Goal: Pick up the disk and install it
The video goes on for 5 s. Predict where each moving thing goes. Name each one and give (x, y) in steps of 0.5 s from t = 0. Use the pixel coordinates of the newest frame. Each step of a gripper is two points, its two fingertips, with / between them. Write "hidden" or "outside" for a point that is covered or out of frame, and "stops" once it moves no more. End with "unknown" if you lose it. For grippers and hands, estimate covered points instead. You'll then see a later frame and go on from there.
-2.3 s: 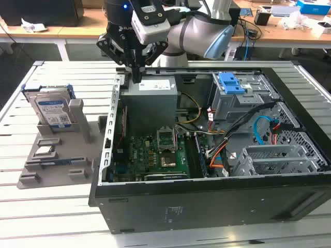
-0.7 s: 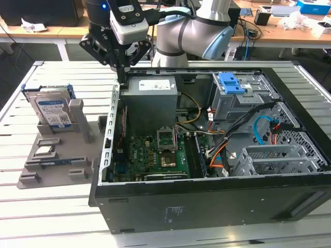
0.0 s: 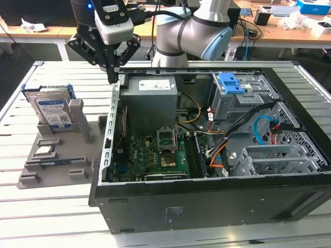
gripper: (118, 88)/(118, 88) (110, 88)/(110, 88) (107, 89)/(107, 89) (103, 89)/(103, 89) (99, 89)/(99, 89) (93, 89)/(93, 89) (88, 90)/(88, 90) (84, 90)/(83, 90) (79, 90)/(79, 90) (76, 90)/(75, 90) (71, 90)/(71, 90)

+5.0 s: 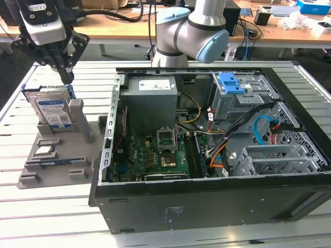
gripper: (71, 90)/(71, 90) (67, 91)/(67, 91) (61, 91)/(60, 91) (55, 91)/(54, 91) (47, 91)/(47, 91) (35, 92)/(35, 92) (24, 93)/(24, 93) (17, 92)/(17, 92) stops

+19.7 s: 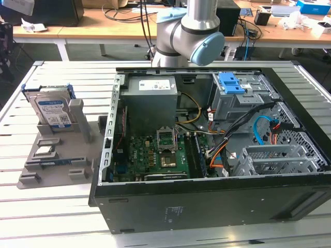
gripper: (10, 91)/(10, 92) (10, 92)/(10, 92) (10, 92)/(10, 92) (10, 91)/(9, 93) (13, 86)/(6, 97) (15, 85)/(8, 95) (18, 83)/(12, 93) (21, 80)/(15, 90) (22, 79)/(17, 89) (23, 80)/(17, 90) (24, 82)/(19, 92)

